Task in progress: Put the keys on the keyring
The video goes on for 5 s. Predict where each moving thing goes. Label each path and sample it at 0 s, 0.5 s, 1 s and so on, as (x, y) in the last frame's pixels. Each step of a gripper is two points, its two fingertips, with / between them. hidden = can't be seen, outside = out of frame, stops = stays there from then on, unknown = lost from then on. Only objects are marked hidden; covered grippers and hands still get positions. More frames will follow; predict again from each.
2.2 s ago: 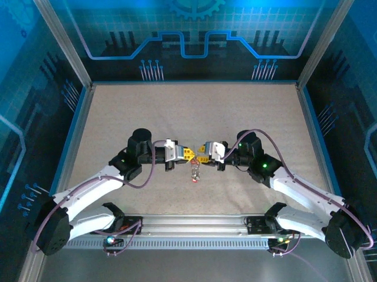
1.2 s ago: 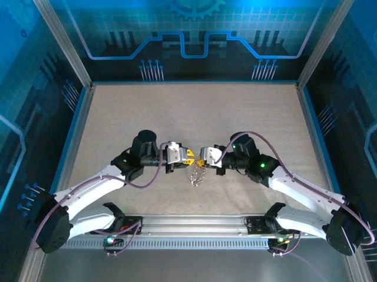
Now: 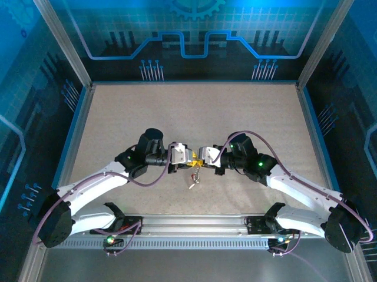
robot's right gripper: (199, 160)/(199, 160) (199, 160)/(199, 160) (201, 158)/(202, 151) (203, 158)/(203, 153) (202, 159)/(202, 156) (201, 157)/(201, 156) (200, 160)/(200, 160) (201, 159)/(201, 158) (201, 159)/(201, 159) (202, 160)/(203, 154) (202, 158)/(203, 154)

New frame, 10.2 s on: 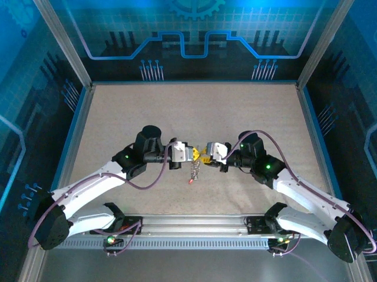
key with red tag: (191, 180) (196, 178) stops
key with red tag: (197, 162) (199, 162) (202, 165) (206, 168) (205, 167) (204, 166) (201, 163) stops

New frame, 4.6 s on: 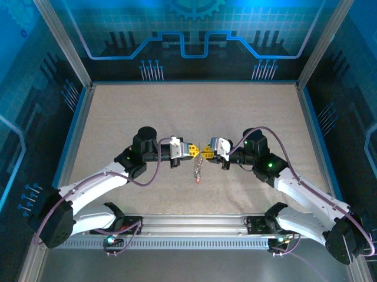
key with red tag: (200, 160) (200, 161) (205, 162) (210, 164) stops
robot's left gripper: (199, 151)/(199, 152) (198, 149)/(199, 155) (198, 148)/(199, 155) (200, 156)/(199, 161) (201, 160)/(201, 162) (200, 159)/(199, 163) (199, 161)/(199, 161) (198, 160)/(198, 161) (198, 159)/(198, 159) (198, 158)/(198, 159) (197, 156)/(197, 156)
robot's right gripper: (202, 153)/(203, 152) (203, 154)/(203, 154) (204, 159)/(204, 158) (204, 160)/(204, 159) (203, 161)/(203, 161) (203, 162)/(203, 162) (203, 163)/(203, 161) (203, 162)/(204, 157) (204, 161)/(204, 157) (203, 160)/(203, 159) (203, 158)/(203, 157)

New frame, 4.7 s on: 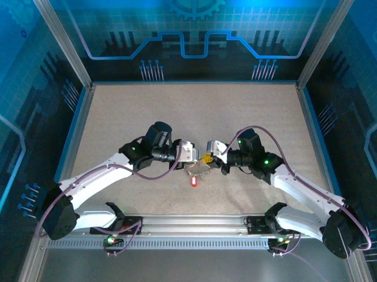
metal keyring disc with small rings: (199, 163) (199, 163) (199, 163) (199, 163) (200, 162) (199, 164) (199, 162) (198, 162) (197, 163) (201, 151) (197, 144)
key with red tag: (195, 180) (195, 179) (196, 179) (199, 179) (204, 178) (198, 180) (194, 178) (194, 179) (196, 181) (203, 164) (195, 157)
key with red tag: (212, 164) (211, 164) (211, 163) (206, 164) (202, 163) (201, 163) (204, 162) (204, 163) (204, 164) (206, 154) (204, 149)
key with red tag: (199, 163) (200, 162) (201, 162) (200, 161) (199, 160) (198, 162) (202, 160) (201, 160) (200, 161) (201, 149) (199, 140)
robot's left gripper: (198, 158)/(198, 159) (197, 156)/(197, 156) (199, 157)/(199, 157) (199, 155)/(199, 155) (199, 154)/(199, 154) (199, 155)/(199, 155) (199, 154)/(199, 154) (197, 156)/(197, 157) (197, 156)/(197, 157) (193, 147)/(195, 155) (159, 128)/(174, 136)
robot's right gripper: (203, 159)/(203, 159) (203, 158)/(203, 158) (204, 157)/(204, 157) (206, 162)/(208, 154) (203, 162)/(205, 153) (200, 160)/(201, 154) (202, 158)/(203, 158) (205, 157)/(205, 156) (204, 155)/(204, 154) (208, 136)/(208, 136) (209, 126)/(209, 125)

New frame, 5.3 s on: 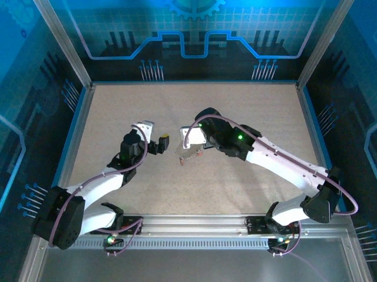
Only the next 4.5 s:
metal keyring disc with small rings: (190, 146) (189, 153) (190, 150) (193, 146) (201, 144) (209, 141) (214, 140) stops
key with red tag: (181, 161) (177, 165) (176, 154) (177, 147) (183, 142) (190, 137) (195, 134) stops
key with red tag: (199, 153) (199, 164) (199, 166) (201, 163) (204, 160) (207, 158) (210, 156) stops
key with red tag: (194, 140) (195, 145) (201, 144) (208, 138) (217, 136) (227, 134) (235, 133) stops
robot's left gripper: (146, 129)/(165, 134) (138, 128)/(159, 132) (137, 128)/(158, 132) (137, 129)/(158, 133) (138, 130)/(159, 133) (139, 130)/(159, 134) (138, 129)/(158, 134) (135, 129)/(156, 133) (130, 131)/(151, 135) (123, 129)/(144, 130)
robot's right gripper: (203, 126)/(203, 126) (197, 135)/(197, 135) (200, 136)/(200, 136) (210, 131)/(210, 131) (225, 132)/(225, 132) (233, 133)/(233, 133) (243, 137)/(244, 133) (235, 124)/(249, 108) (240, 130)/(262, 121) (241, 138)/(261, 132)

